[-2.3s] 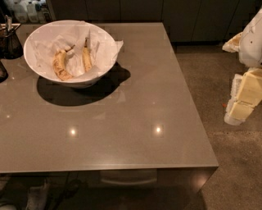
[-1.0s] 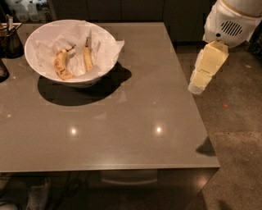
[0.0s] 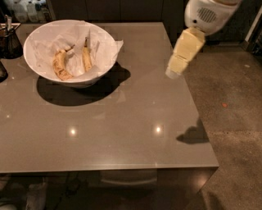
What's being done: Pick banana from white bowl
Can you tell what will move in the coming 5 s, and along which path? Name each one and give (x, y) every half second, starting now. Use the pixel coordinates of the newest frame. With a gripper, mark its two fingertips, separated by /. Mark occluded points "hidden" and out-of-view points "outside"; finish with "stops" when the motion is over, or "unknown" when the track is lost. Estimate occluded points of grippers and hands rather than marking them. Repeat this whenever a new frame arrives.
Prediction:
robot gripper: (172, 76)/(189, 31) (149, 67)/(166, 26) (132, 63)/(149, 25) (115, 63)/(131, 27) (105, 62)/(120, 28) (94, 60)/(109, 30) (83, 56)/(101, 32) (79, 55)/(99, 34) (76, 53)/(97, 36) (76, 57)/(95, 43) (77, 60)/(94, 49)

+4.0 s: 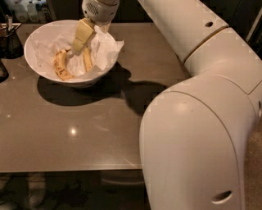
robot gripper: (76, 53)/(97, 36) (76, 57)/(95, 43) (77, 60)/(94, 49) (77, 64)/(94, 55) (78, 66)/(94, 57) (79, 66)/(95, 58) (79, 67)/(95, 60) (79, 69)/(93, 62) (79, 69)/(92, 63) (80, 68)/(90, 62) (80, 67)/(89, 62)

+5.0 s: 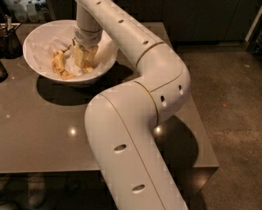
yellow banana: (83, 60) (85, 57) (87, 53) (87, 52) (85, 55) (83, 58) (81, 59) (79, 68) (80, 73) (82, 83) (83, 92)
robot gripper: (80, 67)/(89, 62) (82, 63)/(91, 58) (85, 60)/(92, 55) (85, 58)/(92, 52) (81, 59)/(89, 54) (77, 60)/(85, 55) (74, 62)/(83, 55) (73, 70)/(82, 64) (72, 73)/(81, 67) (72, 81)/(82, 74) (71, 89)/(83, 81)

